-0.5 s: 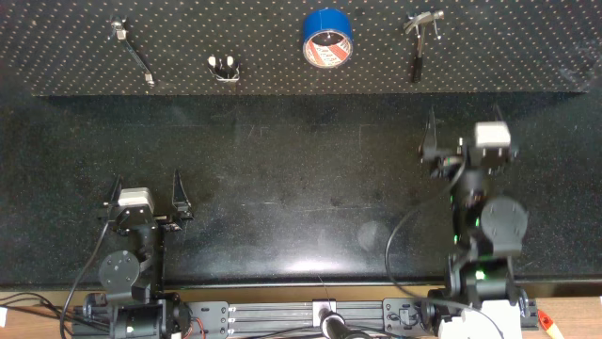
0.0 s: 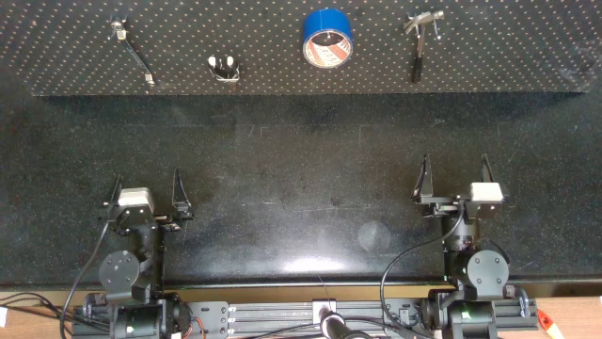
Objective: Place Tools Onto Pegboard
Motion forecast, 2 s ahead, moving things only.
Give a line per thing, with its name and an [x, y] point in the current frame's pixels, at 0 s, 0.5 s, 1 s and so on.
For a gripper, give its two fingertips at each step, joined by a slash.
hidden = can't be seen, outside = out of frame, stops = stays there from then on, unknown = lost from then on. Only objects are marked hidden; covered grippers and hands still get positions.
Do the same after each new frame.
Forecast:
robot's right gripper: [428, 158]/[481, 158] [417, 171]/[468, 168] stops

